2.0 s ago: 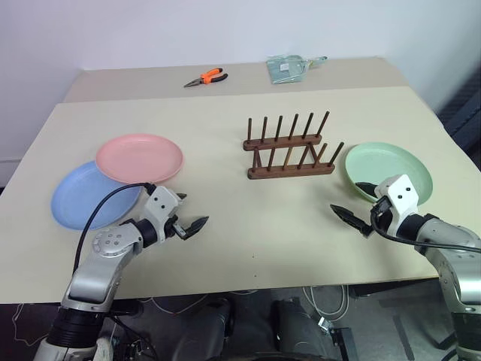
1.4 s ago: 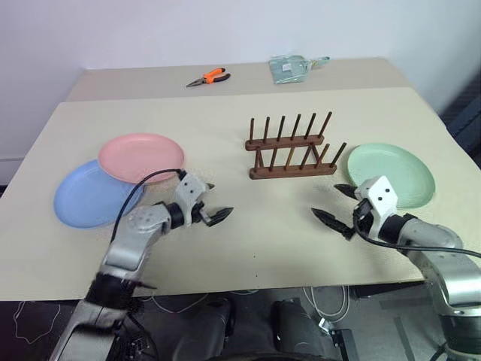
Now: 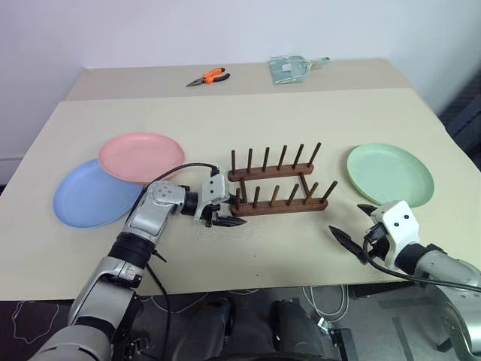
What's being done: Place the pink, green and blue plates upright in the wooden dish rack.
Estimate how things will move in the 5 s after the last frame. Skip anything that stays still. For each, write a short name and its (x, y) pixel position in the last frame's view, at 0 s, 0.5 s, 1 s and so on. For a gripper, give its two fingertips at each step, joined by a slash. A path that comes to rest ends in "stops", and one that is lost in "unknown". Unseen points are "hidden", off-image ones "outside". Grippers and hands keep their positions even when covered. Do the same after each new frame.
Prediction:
wooden dish rack: (278, 186) (274, 186) (281, 177) (278, 162) (274, 157) stops
pink plate: (141, 158) (141, 158) (141, 158) (141, 158) (143, 156) (146, 153) (153, 153) (159, 154) (165, 156) (186, 144) (226, 113)
left gripper: (242, 200)/(247, 222) (215, 220)/(218, 230) (247, 203)/(250, 207) (240, 188)/(247, 195) (197, 180)/(207, 188) (153, 174)/(158, 174) (121, 167)/(123, 161) (132, 164)/(133, 158) (142, 162)/(144, 156) (156, 146)/(158, 141) (187, 108)/(189, 104)
right gripper: (328, 226)/(356, 205) (320, 227)/(324, 223) (307, 205)/(313, 201) (304, 195)/(315, 188) (290, 202)/(309, 185) (283, 204)/(303, 183) (277, 205)/(298, 181) (277, 204)/(299, 181) (277, 203)/(299, 180) (274, 194)/(293, 167) (264, 170)/(276, 136)

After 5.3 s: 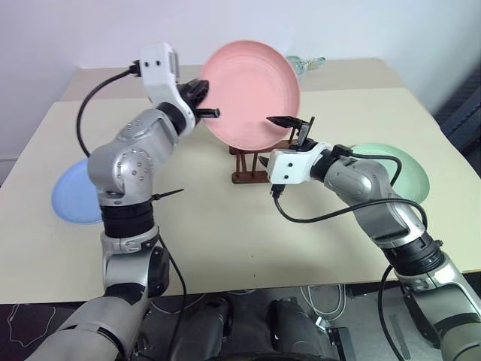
pink plate: (250, 95) (265, 101) (329, 76) (335, 93) (326, 118) (321, 128) stops
green plate: (389, 175) (389, 175) (389, 175) (389, 175) (389, 175) (389, 175) (398, 173) (408, 82) (367, 31) (310, 80) (285, 109)
left gripper: (206, 85)/(208, 81) (213, 77)/(223, 71) (217, 121)/(231, 137) (232, 144)/(245, 166) (242, 155)/(255, 178) (245, 164)/(259, 185) (245, 169)/(259, 190) (235, 167)/(249, 187) (227, 164)/(240, 183) (226, 165)/(240, 185) (201, 164)/(215, 181)
right gripper: (258, 156)/(266, 117) (271, 145)/(271, 133) (321, 112)/(316, 108) (329, 118)/(323, 117) (342, 123)/(326, 127) (357, 156)/(355, 152) (364, 194)/(377, 182) (404, 92)/(392, 88) (388, 21)/(371, 21) (324, 75)/(311, 73) (290, 114)/(283, 103)

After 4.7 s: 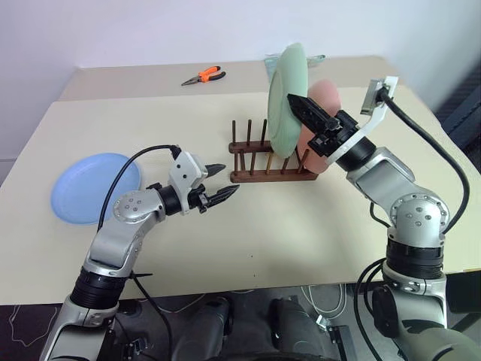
green plate: (287, 100) (284, 114) (283, 124) (282, 128) stops
blue plate: (97, 188) (97, 188) (97, 188) (107, 179) (131, 155) (164, 121) (209, 112) (210, 103) (231, 76) (234, 105) (237, 129)
left gripper: (226, 165)/(240, 185) (177, 161)/(191, 176) (115, 155)/(129, 163) (55, 165)/(68, 162) (83, 153)/(92, 150) (116, 118)/(122, 113) (162, 97)/(168, 93) (45, 80)/(68, 76) (167, 159)/(183, 168) (177, 165)/(192, 174) (181, 166)/(195, 176)
right gripper: (298, 96)/(287, 94) (284, 129)/(281, 110) (271, 166)/(277, 128) (246, 189)/(256, 146) (241, 187)/(251, 143) (231, 179)/(239, 140) (219, 163)/(216, 155) (216, 153)/(214, 146) (222, 99)/(235, 99) (224, 111)/(238, 111) (218, 118)/(243, 116)

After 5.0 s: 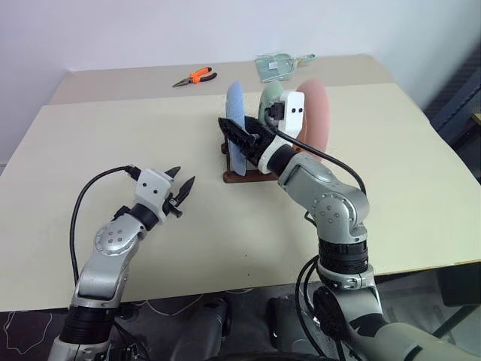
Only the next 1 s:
left gripper: (181, 166)/(195, 176) (184, 167)/(198, 177) (182, 177)/(195, 187)
right gripper: (218, 118)/(243, 116) (238, 134)/(262, 113) (346, 196)/(368, 177)

